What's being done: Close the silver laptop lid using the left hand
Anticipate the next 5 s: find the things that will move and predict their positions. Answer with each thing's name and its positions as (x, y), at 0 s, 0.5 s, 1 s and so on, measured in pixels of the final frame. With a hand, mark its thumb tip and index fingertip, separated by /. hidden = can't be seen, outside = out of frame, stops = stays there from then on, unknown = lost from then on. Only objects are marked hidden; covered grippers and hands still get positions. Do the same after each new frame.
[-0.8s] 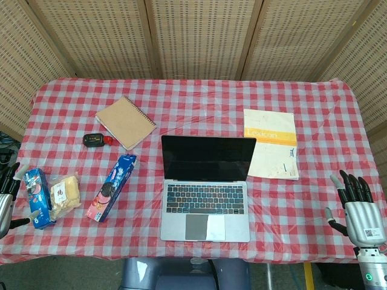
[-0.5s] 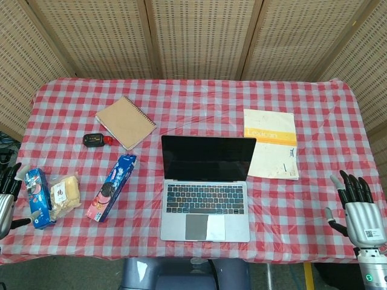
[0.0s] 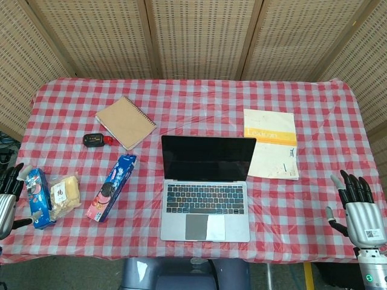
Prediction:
silver laptop: (207, 188) (207, 188) (207, 188) (207, 188) (207, 188) (207, 188) (207, 188) (207, 190) (207, 196) (207, 204) (206, 210)
left robot hand: (41, 213)/(31, 166) (47, 213)/(39, 167) (68, 178)/(78, 147) (112, 152)/(134, 126) (150, 144)/(169, 120) (184, 138)/(201, 118) (199, 144)/(213, 131) (204, 146)/(214, 139) (207, 152)/(215, 149) (208, 171)/(215, 170) (203, 196)/(209, 196)
right robot hand: (328, 208)/(333, 175) (331, 205)/(335, 175) (338, 201)/(344, 170) (348, 195)/(356, 166) (354, 193)/(364, 164) (359, 192)/(370, 162) stops

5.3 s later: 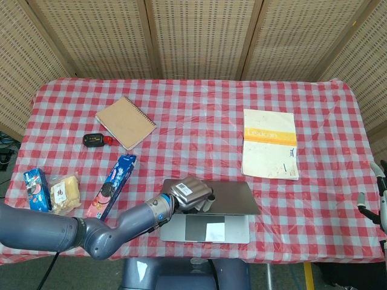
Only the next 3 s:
left robot hand: (198, 210)/(204, 210) (191, 215)/(197, 217) (185, 218)/(192, 221) (182, 218)/(187, 221) (181, 216)/(189, 216) (165, 206)/(176, 193) (119, 187)/(125, 149)

